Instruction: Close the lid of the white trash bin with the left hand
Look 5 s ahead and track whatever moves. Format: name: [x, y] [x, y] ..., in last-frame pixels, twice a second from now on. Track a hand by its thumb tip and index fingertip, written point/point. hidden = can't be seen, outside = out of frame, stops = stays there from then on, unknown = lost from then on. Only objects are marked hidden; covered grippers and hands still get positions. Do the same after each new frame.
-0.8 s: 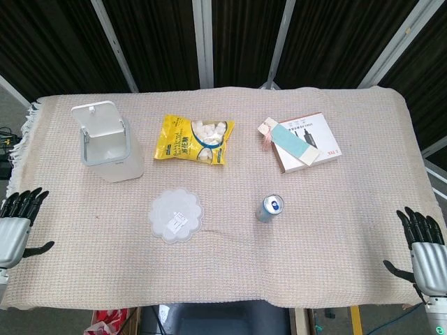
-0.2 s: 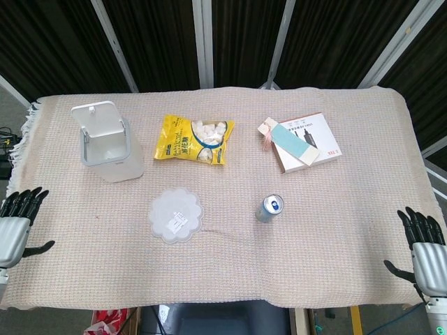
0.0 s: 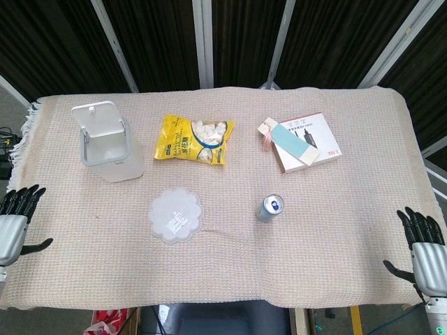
white trash bin lid: [98, 119] [98, 119] [98, 119] [98, 119] [99, 119] [100, 121] [101, 128] [104, 136] [105, 141] stops
left robot hand: [52, 239]/[45, 188] [51, 197]/[42, 150] [55, 151]/[53, 114] [64, 121]/[64, 94] [74, 115]/[77, 97] [82, 118]/[91, 108] [80, 131]/[91, 123] [83, 149]/[95, 141] [86, 158]/[98, 151] [88, 161]/[99, 153] [83, 155]/[95, 137]

